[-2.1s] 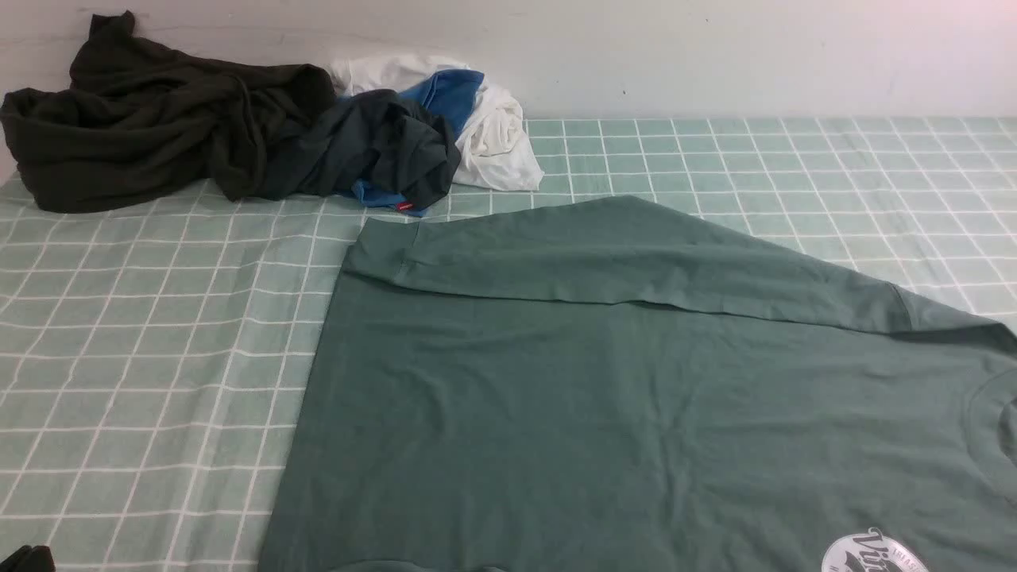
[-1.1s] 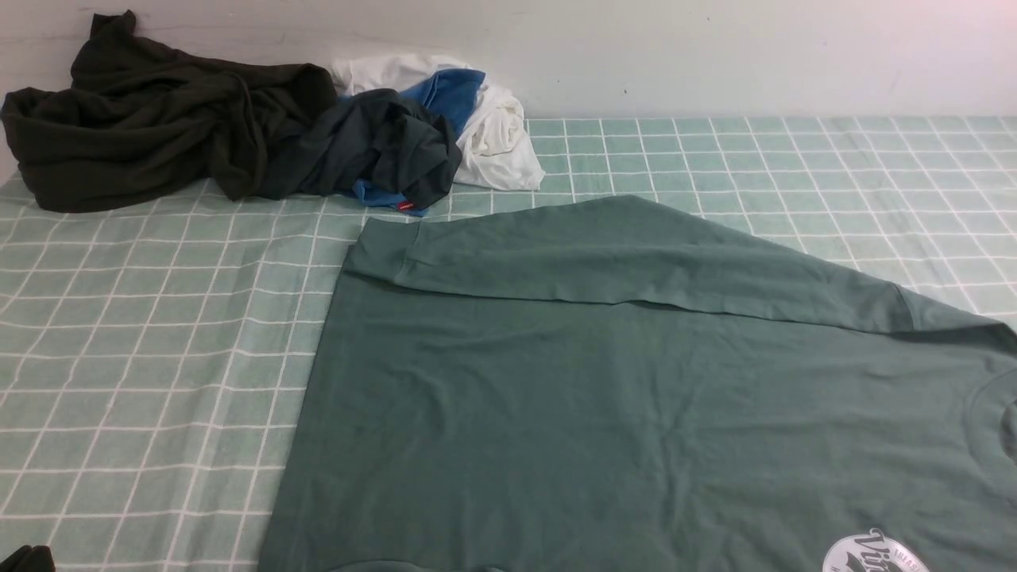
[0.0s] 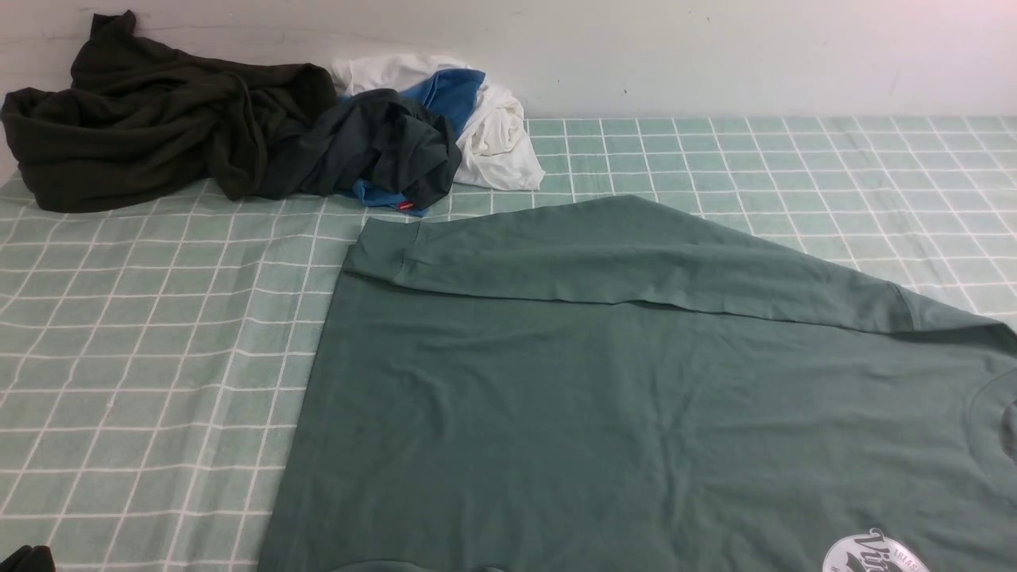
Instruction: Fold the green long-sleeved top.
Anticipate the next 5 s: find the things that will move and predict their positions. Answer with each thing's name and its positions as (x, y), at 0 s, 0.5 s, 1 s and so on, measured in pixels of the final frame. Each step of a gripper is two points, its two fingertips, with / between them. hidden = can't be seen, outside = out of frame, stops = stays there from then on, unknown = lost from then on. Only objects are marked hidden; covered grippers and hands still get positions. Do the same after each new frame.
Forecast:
robot's left gripper: outside outside (93, 533)/(93, 533) (93, 512)/(93, 511) (159, 422)/(159, 423) (283, 566)/outside (327, 553)/outside (363, 543)/(364, 545) (390, 325)/(391, 326) (399, 308)/(415, 325) (334, 252)/(376, 267)
robot's right gripper: outside outside outside outside outside outside outside (915, 553)/(915, 553) (971, 516)/(971, 516) (989, 496)/(989, 496) (939, 453)/(939, 453)

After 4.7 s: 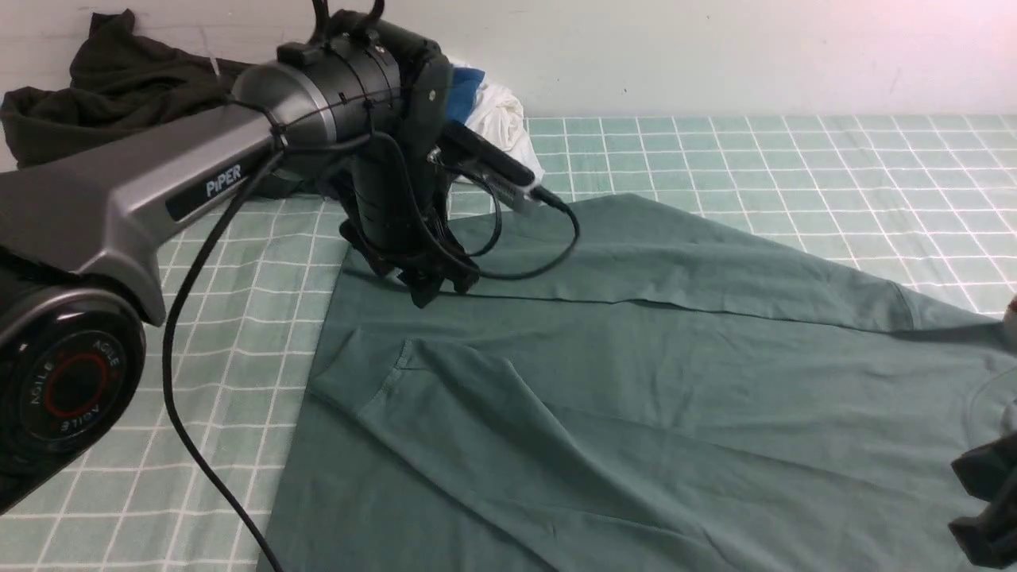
green long-sleeved top: (637, 405) (637, 405) (637, 405) (637, 405) (636, 415) (634, 424) (634, 427) (634, 428) (634, 429) (634, 429) (617, 439)
robot's left gripper: (390, 274)/(422, 301) (336, 252)/(376, 263) (350, 259)/(383, 266) (364, 261)/(367, 262) (382, 144)/(386, 145) (288, 410)/(293, 411) (241, 559)/outside outside outside outside outside
robot's right gripper: (975, 475)/(975, 475) (927, 460)/(927, 460) (908, 470)/(908, 470) (906, 469)/(906, 469) (899, 458)/(899, 458) (937, 437)/(937, 437) (942, 540)/(943, 540) outside outside outside outside

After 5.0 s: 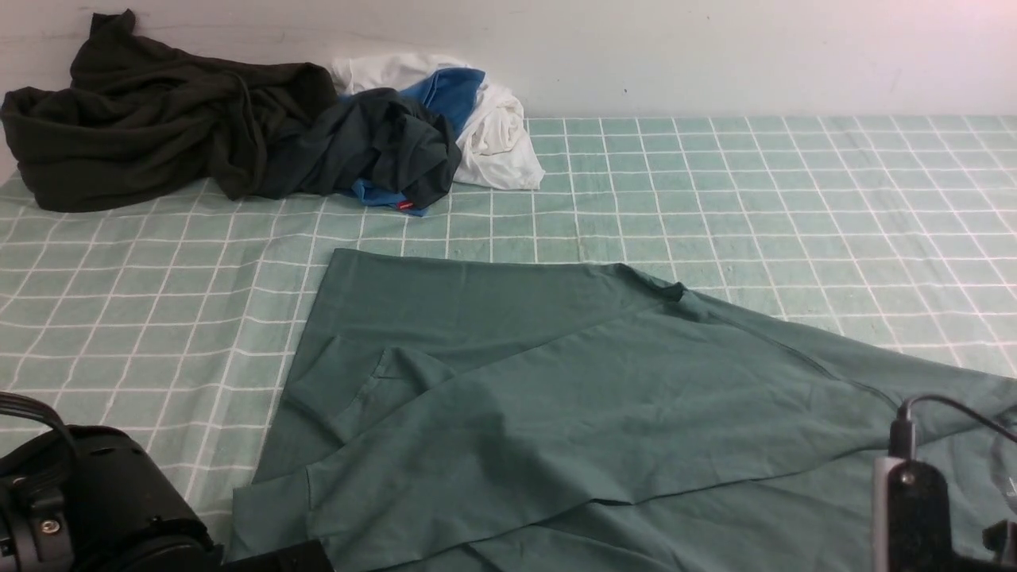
green long-sleeved top: (617, 439) (617, 439) (617, 439) (617, 439) (617, 439) (617, 432) (621, 401) (624, 370) (620, 360) stops
robot's left gripper: outside outside outside outside outside outside outside (297, 267)/(298, 268) (330, 236)/(332, 238) (282, 219)/(324, 238) (279, 196)/(288, 200)
robot's right gripper: outside outside outside outside outside outside (882, 560)/(882, 556) (807, 299)/(808, 296) (748, 271)/(757, 261) (692, 281)/(728, 263) (658, 267)/(681, 263)

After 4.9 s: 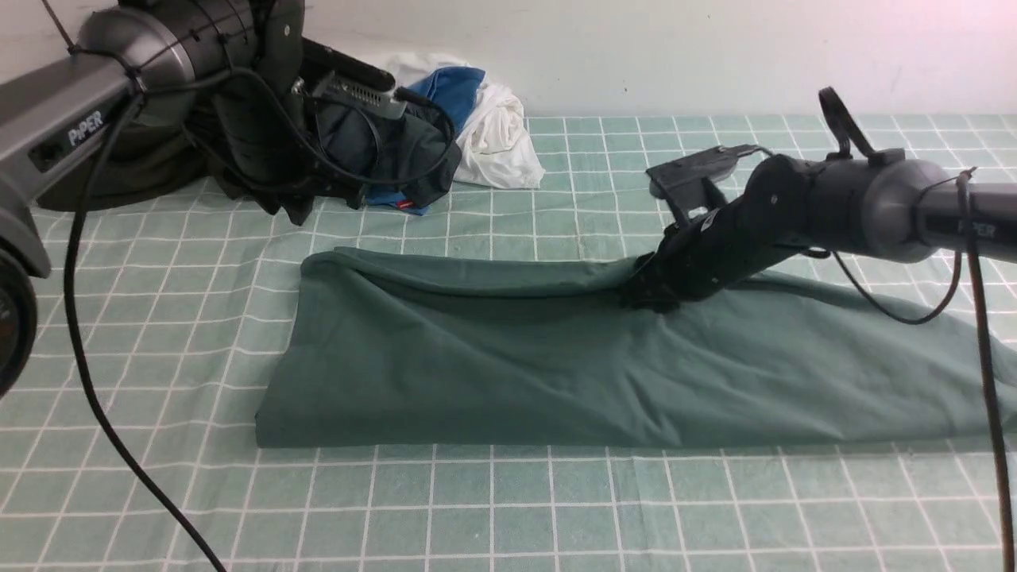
green long-sleeved top: (615, 356) (615, 355) (615, 355) (615, 354) (588, 353) (560, 351) (534, 351) (528, 355) (523, 358) stops
robot's left gripper: (280, 206)/(301, 216) (323, 290)/(323, 290) (332, 425)/(332, 425) (332, 425)/(332, 425) (329, 416)/(329, 416) (224, 257)/(224, 257) outside outside outside outside outside
robot's right gripper: (636, 300)/(659, 292) (791, 189)/(817, 183) outside (994, 413)/outside outside (926, 109)/(935, 108) (405, 257)/(412, 253) (365, 313)/(415, 276) (436, 276)/(467, 249) (716, 208)/(717, 207) (936, 323)/(937, 323)

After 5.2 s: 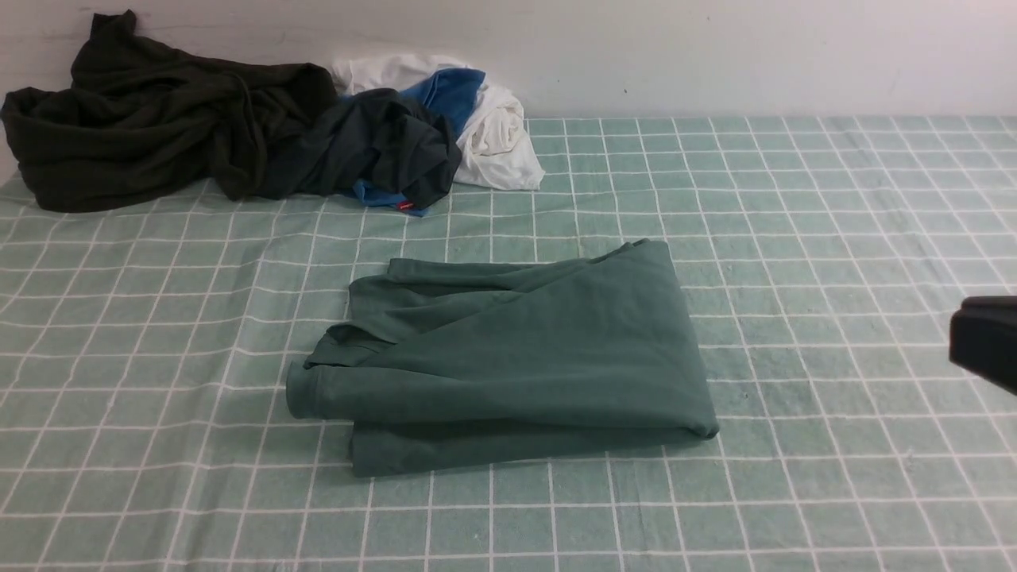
robot's left gripper: outside outside outside outside outside outside outside outside (21, 553)/(21, 553) outside outside
robot's right gripper: (959, 325)/(960, 325) (979, 367)/(979, 367) outside outside stops

